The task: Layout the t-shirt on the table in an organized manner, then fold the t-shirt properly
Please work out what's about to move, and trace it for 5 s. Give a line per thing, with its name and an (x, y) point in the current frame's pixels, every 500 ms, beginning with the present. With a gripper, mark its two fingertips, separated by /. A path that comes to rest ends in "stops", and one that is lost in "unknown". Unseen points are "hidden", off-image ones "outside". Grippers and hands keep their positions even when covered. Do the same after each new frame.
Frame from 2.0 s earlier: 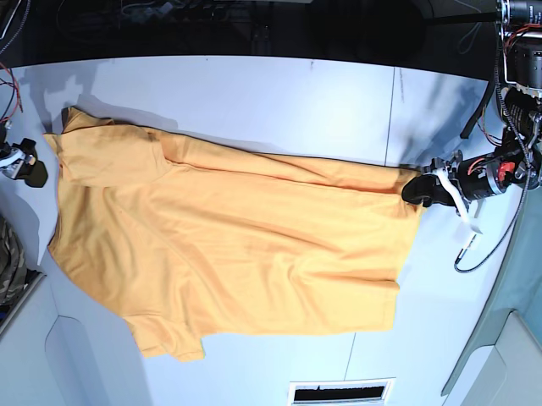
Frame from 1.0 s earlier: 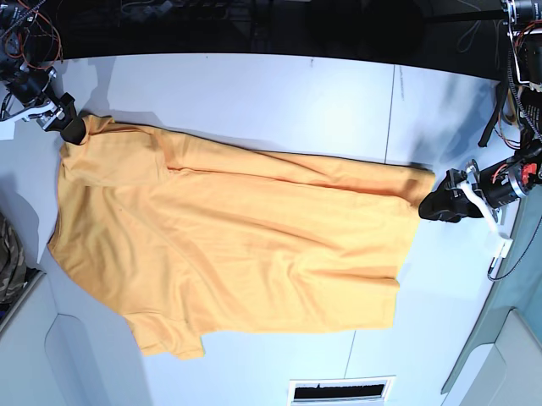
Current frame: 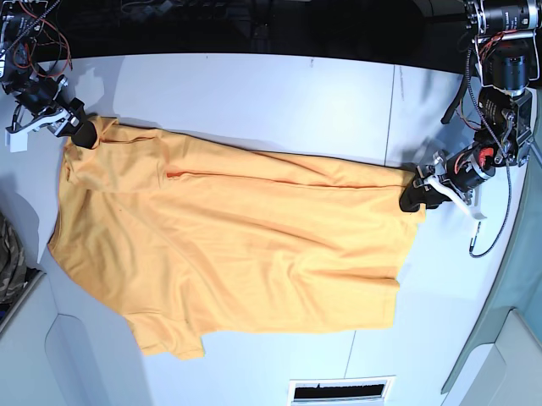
orange t-shirt: (218, 235) (216, 210) (216, 193) (216, 188) (215, 188) (216, 188) (212, 191) (208, 196) stops
robot's left gripper: (418, 206)/(398, 206) (404, 168)/(403, 167) (398, 120)/(396, 119) (398, 121)/(396, 120) (402, 128)/(393, 124) (402, 129)/(393, 125) (403, 128)/(393, 124) (404, 126)/(394, 122) (404, 127)/(394, 123) (423, 157)/(413, 153) (417, 199)/(412, 197)
robot's right gripper: (83, 160)/(72, 151) (57, 148)/(56, 147) (39, 118)/(38, 117) (39, 118)/(38, 118) (10, 127)/outside (25, 164)/(14, 156) (34, 157)/(33, 157) (15, 180)/(2, 171) (9, 186)/outside (17, 230)/(2, 220) (54, 226)/(45, 222)

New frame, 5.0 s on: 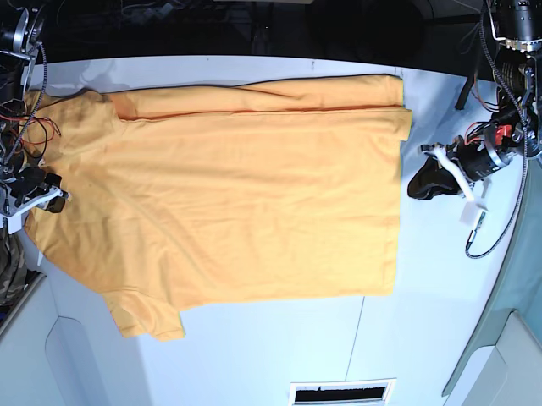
orange t-shirt: (210, 195) (217, 196) (225, 177) (226, 173) (226, 173) (226, 173) (227, 173) (223, 172) (223, 156) stops
robot's left gripper: (417, 199)/(412, 197) (383, 176)/(383, 176) (405, 159)/(405, 159) (407, 171)/(401, 168) (427, 238)/(408, 233) (426, 250)/(406, 251) (397, 247)/(395, 246) (389, 259)/(388, 259) (388, 208)/(387, 208) (391, 201)/(390, 201) (391, 202)/(390, 201)
robot's right gripper: (54, 226)/(45, 222) (73, 197)/(73, 197) (78, 175)/(78, 175) (54, 261)/(37, 255) (79, 246)/(58, 237) (85, 244)/(65, 235) (83, 237)/(74, 235) (59, 265)/(58, 265) (55, 200)/(49, 199) (35, 243)/(17, 233) (64, 245)/(47, 232)

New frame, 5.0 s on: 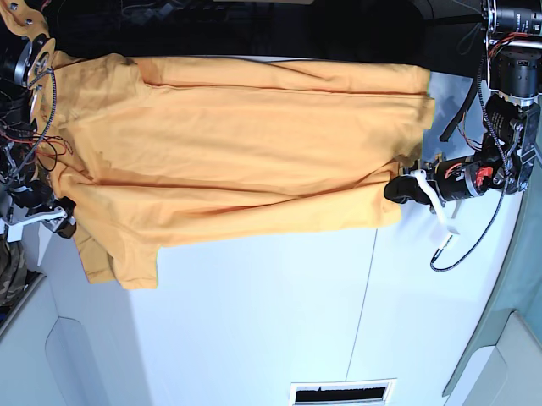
orange t-shirt: (224, 153) (227, 153) (224, 154) (225, 135) (223, 124) (220, 121) (220, 120) (220, 120) (221, 112) (224, 123) (224, 124)
robot's left gripper: (391, 202)/(390, 201) (391, 203)/(389, 202) (394, 203)/(392, 202) (408, 200)/(407, 200) (408, 157)/(407, 156) (410, 143)/(409, 142) (410, 147)/(409, 147) (410, 147)/(409, 147) (427, 152)/(426, 151) (431, 105)/(422, 96) (456, 143)/(444, 135)
robot's right gripper: (64, 245)/(47, 232) (92, 242)/(92, 242) (76, 275)/(75, 274) (52, 234)/(52, 234) (66, 159)/(65, 159) (78, 142)/(59, 143) (69, 161)/(56, 162) (87, 127)/(87, 127) (88, 128)/(87, 128) (86, 151)/(86, 151) (79, 162)/(79, 162)

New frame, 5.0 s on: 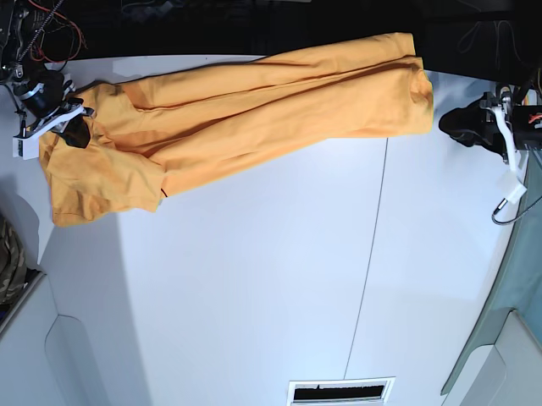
orange t-shirt: (224, 124) (223, 124) (215, 130) (220, 165) (220, 166) (220, 166) (219, 165) (209, 165) (189, 164) (170, 161) (161, 159)
robot's left gripper: (456, 143)/(444, 135) (373, 117)/(367, 113) (357, 115)/(350, 110) (379, 187)/(371, 184) (410, 225)/(398, 221) (434, 198)/(412, 193) (407, 184)/(386, 180) (403, 175)/(401, 174) (349, 205)/(346, 203) (251, 209)/(248, 207) (216, 185)/(203, 180)
robot's right gripper: (79, 162)/(79, 162) (74, 181)/(73, 181) (76, 163)/(75, 162) (76, 168)/(75, 168) stops

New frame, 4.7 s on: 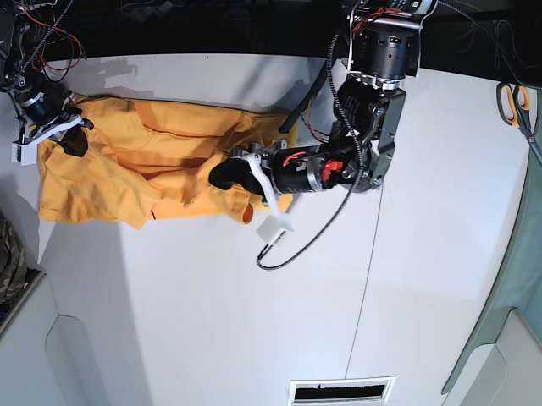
orange t-shirt: (165, 160) (158, 159) (152, 158) (150, 158) (151, 158) (164, 160) (186, 164) (205, 167) (211, 172) stops
robot's left gripper: (226, 194)/(222, 193) (204, 192)/(181, 182) (177, 189)/(154, 176) (169, 210)/(147, 193) (183, 216)/(160, 199) (304, 180)/(281, 168) (275, 156)/(253, 147) (277, 156)/(255, 147) (305, 163)/(284, 155) (344, 172)/(324, 170) (344, 171)/(325, 169)
robot's right gripper: (77, 167)/(76, 166) (77, 172)/(71, 169) (33, 203)/(14, 193) (33, 176)/(18, 163) (57, 179)/(42, 168) (48, 191)/(46, 190) (92, 236)/(89, 237) (232, 145)/(212, 168) (263, 173)/(241, 196) (283, 192)/(260, 216) (174, 267)/(174, 267)

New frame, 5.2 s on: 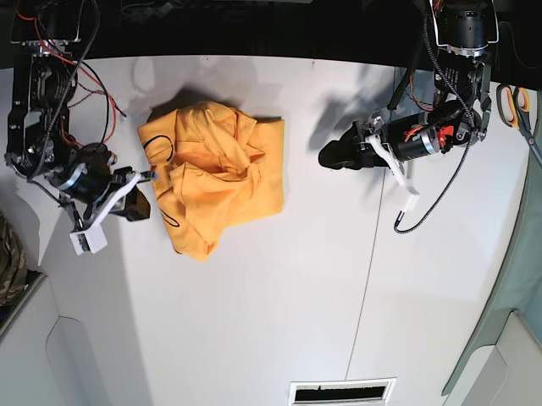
orange t-shirt: (213, 173) (221, 175) (226, 178) (226, 178) (246, 159) (249, 156) (251, 153) (251, 152) (251, 151) (242, 149) (262, 158)
robot's left gripper: (345, 171)/(325, 169) (345, 172)/(325, 170) (355, 166)/(335, 163) (368, 161)/(349, 159) (369, 160)/(350, 158) (369, 158)/(349, 156) (387, 158)/(368, 156) (392, 171)/(389, 170) (259, 125)/(256, 121) (281, 135)/(277, 133) (302, 183)/(298, 182)
robot's right gripper: (144, 229)/(143, 229) (187, 209)/(187, 209) (286, 267)/(285, 267) (185, 205)/(185, 205) (216, 177)/(215, 178) (240, 167)/(240, 167) (311, 121)/(311, 122) (307, 196)/(307, 196) (218, 282)/(218, 282) (198, 220)/(197, 220) (215, 177)/(214, 178)

